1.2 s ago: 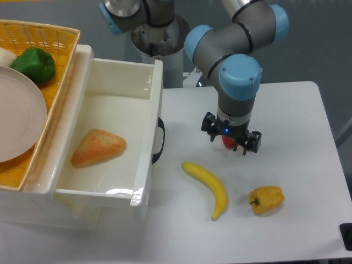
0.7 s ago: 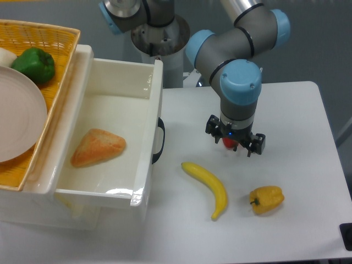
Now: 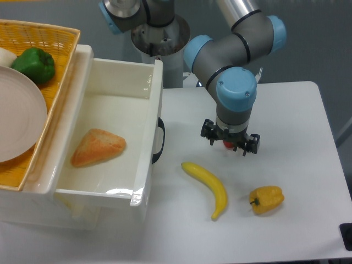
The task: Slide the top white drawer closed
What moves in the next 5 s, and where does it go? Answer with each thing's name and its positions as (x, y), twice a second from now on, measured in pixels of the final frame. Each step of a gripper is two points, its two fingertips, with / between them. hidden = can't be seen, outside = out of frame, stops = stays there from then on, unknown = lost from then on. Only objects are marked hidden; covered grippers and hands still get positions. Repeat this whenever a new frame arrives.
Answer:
white drawer with black handle: (109, 132) (109, 132) (109, 132) (109, 132) (109, 132) (108, 132) (102, 131) (96, 131) (85, 129) (73, 128) (64, 127)
triangular golden bread: (98, 147) (98, 147) (98, 147) (98, 147) (98, 147) (97, 147) (91, 146) (85, 145) (74, 144) (63, 143) (54, 142)
gripper: (244, 152)/(214, 142) (239, 153)/(208, 151) (228, 160)/(198, 158) (215, 159)/(186, 156) (209, 158)/(179, 154) (205, 159)/(175, 155) (198, 161)/(168, 156) (191, 161)/(160, 155) (180, 162)/(150, 154) (167, 163)/(137, 153) (156, 163)/(127, 153)

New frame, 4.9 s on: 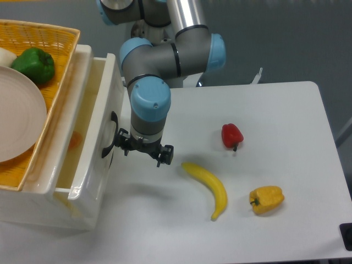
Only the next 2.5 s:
white drawer with black handle: (65, 127) (58, 127) (54, 126) (50, 126) stops
gripper: (157, 163)/(128, 153) (151, 164)/(122, 153) (147, 164)/(118, 152) (142, 163)/(113, 151) (157, 165)/(127, 154) (181, 171)/(153, 155)

